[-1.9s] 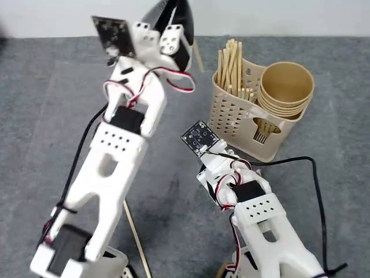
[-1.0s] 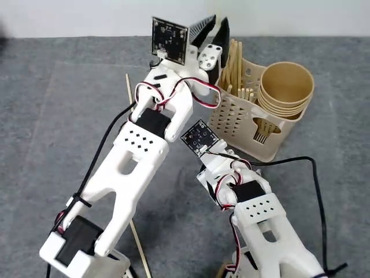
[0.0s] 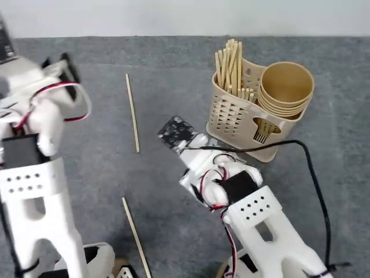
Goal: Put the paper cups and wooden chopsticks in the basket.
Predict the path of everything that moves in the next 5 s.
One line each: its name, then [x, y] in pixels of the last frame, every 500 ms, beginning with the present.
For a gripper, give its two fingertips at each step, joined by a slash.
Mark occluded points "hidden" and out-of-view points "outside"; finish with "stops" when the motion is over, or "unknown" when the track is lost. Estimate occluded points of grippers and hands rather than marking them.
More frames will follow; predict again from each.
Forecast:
wooden chopstick: [138, 242] [138, 242] [138, 242] [154, 242] [160, 228] [168, 196] [195, 122] [216, 64] [229, 73] [229, 80] [229, 80]
left gripper: [49, 57]/[66, 53] [12, 99]/[19, 95] outside outside outside outside [5, 142]/[21, 136] [8, 142]/[25, 136] [11, 142]/[28, 135] [31, 131]/[48, 126] [73, 106]/[91, 104]
right gripper: [188, 176]/[194, 170] [146, 197]/[155, 186] [122, 212]/[132, 200] [126, 209]/[131, 203] [131, 192]/[134, 189] [140, 157]/[144, 154] [184, 88]/[189, 87] [218, 21]/[223, 21] [245, 0]/[254, 0] [255, 28]/[265, 28] [233, 99]/[243, 97]

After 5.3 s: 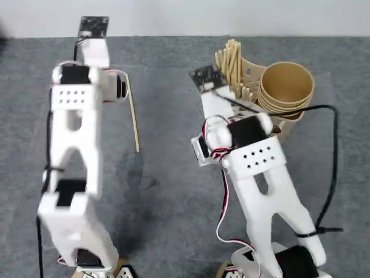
wooden chopstick: [132, 113] [132, 113] hidden hidden [173, 34] hidden hidden [227, 38] [204, 44] [168, 64] [167, 70]
left gripper: [98, 90]/[116, 90] [123, 104]/[139, 104] [127, 91]/[138, 91] [131, 78]/[137, 78] [159, 32]/[165, 32] [205, 2]/[210, 2] [223, 11]/[229, 11] [224, 28]/[230, 31] [203, 32]/[210, 36] [165, 57]/[173, 62] [163, 68]/[171, 73]
right gripper: [208, 145]/[217, 141] [205, 167]/[212, 164] [206, 168]/[212, 166] [206, 170]/[213, 167] [203, 178]/[209, 175] [200, 183]/[206, 180] stops

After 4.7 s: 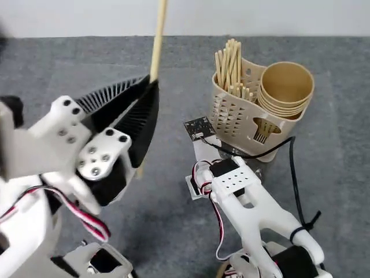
wooden chopstick: [154, 75] [176, 66] [198, 57] [220, 47] [228, 38] [229, 50] [224, 81] [220, 90] stops
left gripper: [150, 75]/[158, 80] [172, 64]/[180, 68] [195, 53]/[201, 56] [217, 42]/[223, 45] [225, 30]/[231, 31] [226, 35]/[234, 37] [218, 32]/[238, 37] [176, 47]/[181, 48] [101, 96]/[105, 96] [106, 121]/[110, 121] [110, 147]/[114, 147]
right gripper: [200, 185]/[206, 182] [200, 185]/[206, 182] [200, 185]/[206, 182] [200, 185]/[206, 182] [200, 185]/[206, 182] [200, 185]/[206, 182] [200, 185]/[206, 182] [199, 182]/[206, 180] [222, 156]/[227, 154] [225, 169]/[230, 168] [228, 183]/[232, 181]

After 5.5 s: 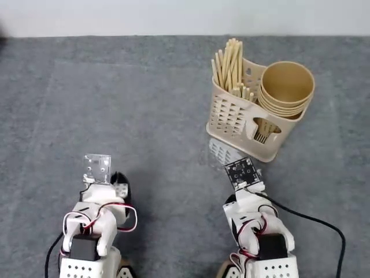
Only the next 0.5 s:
left gripper: [115, 173]/[119, 173] [115, 185]/[118, 185]

